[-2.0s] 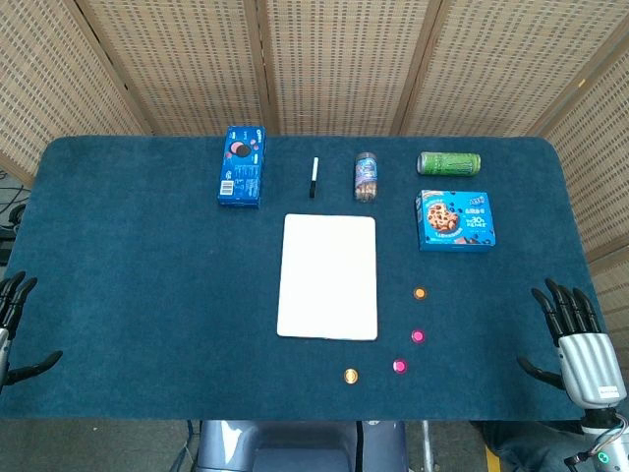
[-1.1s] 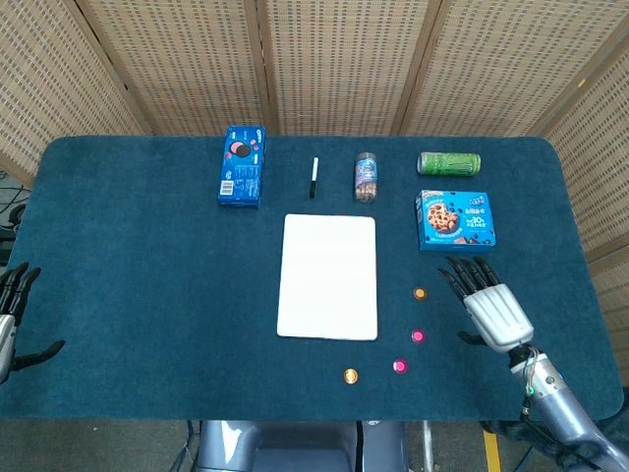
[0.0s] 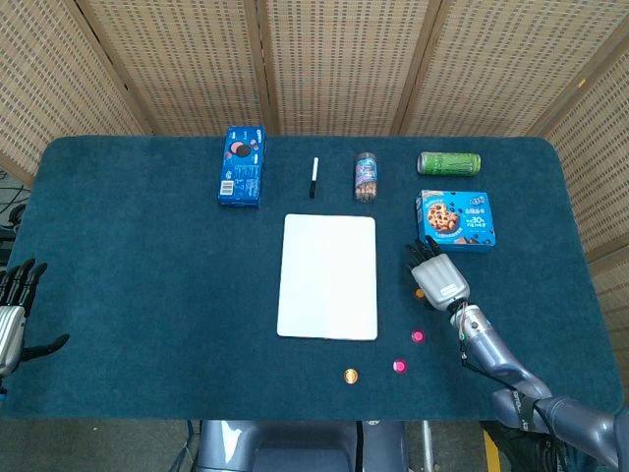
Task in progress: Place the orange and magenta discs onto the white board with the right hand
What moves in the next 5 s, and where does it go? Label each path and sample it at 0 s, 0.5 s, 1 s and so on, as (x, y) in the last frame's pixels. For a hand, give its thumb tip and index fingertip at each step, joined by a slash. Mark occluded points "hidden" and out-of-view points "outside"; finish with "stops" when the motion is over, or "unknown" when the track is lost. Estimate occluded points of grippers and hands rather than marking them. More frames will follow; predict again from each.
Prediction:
orange disc: (420, 293) (420, 293) (419, 294) (420, 296) (417, 296) (388, 286) (336, 280) (302, 301) stops
right robot hand: (424, 302)/(409, 268) (420, 300)/(410, 275) (421, 300)/(413, 284) (422, 301)/(415, 288) (420, 301)/(413, 288) (392, 292)/(383, 277) (343, 286)/(329, 263) (330, 305)/(302, 253) (388, 327)/(368, 289) (409, 348)/(397, 323) (411, 350)/(400, 326)

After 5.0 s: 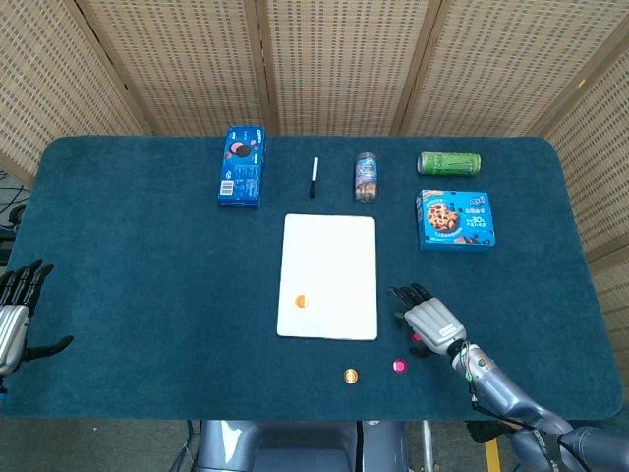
magenta disc: (418, 336) (418, 336) (418, 335) (403, 319) (374, 287) (343, 278) stops
left robot hand: (73, 337)/(53, 265) (74, 337)/(54, 265) (73, 337)/(54, 265) (73, 336)/(54, 264) (67, 334)/(47, 263) (69, 334)/(49, 263) (66, 332)/(42, 261) (70, 329)/(46, 255) (78, 329)/(61, 256) (83, 331)/(71, 259) (83, 331)/(71, 260)
right robot hand: (411, 350)/(400, 326) (418, 345)/(412, 328) (419, 343)/(413, 328) (405, 328)/(398, 312) (372, 297)/(369, 281) (347, 288)/(332, 240) (378, 299)/(357, 246) (426, 342)/(413, 308) (432, 371)/(420, 344) (420, 378)/(408, 353) (407, 378)/(396, 356)

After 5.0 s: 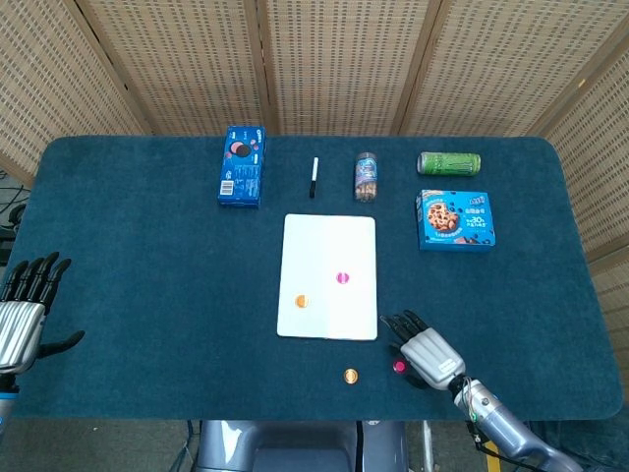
magenta disc: (399, 366) (399, 366) (399, 366) (398, 366) (388, 346) (354, 312) (347, 299) stops
right robot hand: (406, 378)/(395, 356) (402, 376)/(394, 357) (401, 374)/(394, 359) (399, 373)/(392, 359) (389, 355)/(383, 339) (355, 322)/(349, 307) (348, 309)/(339, 284) (355, 322)/(336, 277) (368, 360)/(353, 331) (366, 389)/(350, 368) (357, 386)/(344, 367)

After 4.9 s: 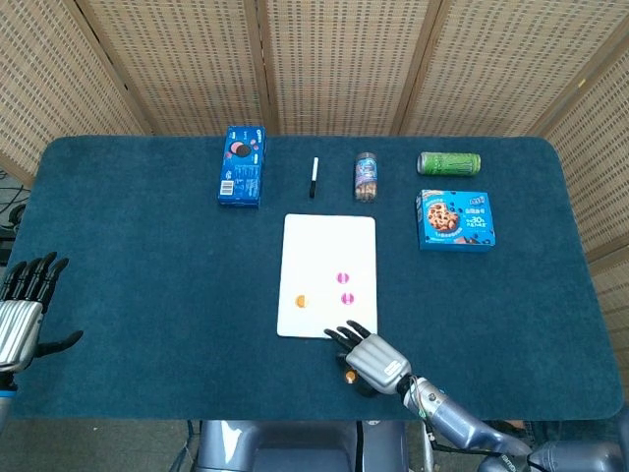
orange disc: (351, 376) (351, 376) (351, 376) (351, 377) (348, 371) (332, 344) (310, 324) (318, 319) (324, 320) (325, 322) (320, 325)
right robot hand: (358, 386)/(345, 368) (354, 385)/(342, 366) (355, 384)/(345, 368) (355, 384)/(346, 370) (351, 379)/(342, 364) (335, 353)/(326, 338) (313, 332)/(304, 317) (321, 326)/(313, 312) (326, 328)/(318, 313) (328, 330)/(319, 315) (323, 333)/(314, 318)

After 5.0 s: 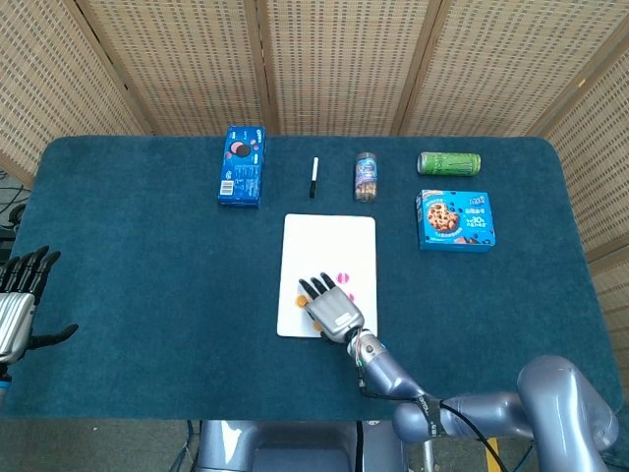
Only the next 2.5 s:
left robot hand: (78, 325)/(60, 253) (77, 325)/(58, 252) (75, 324)/(57, 251) (75, 324)/(57, 251) (76, 328)/(57, 254) (71, 341)/(48, 268)
right robot hand: (322, 333)/(313, 319) (315, 333)/(306, 318) (315, 333)/(306, 317) (318, 336)/(295, 302) (339, 321)/(314, 283) (455, 297)/(446, 246)

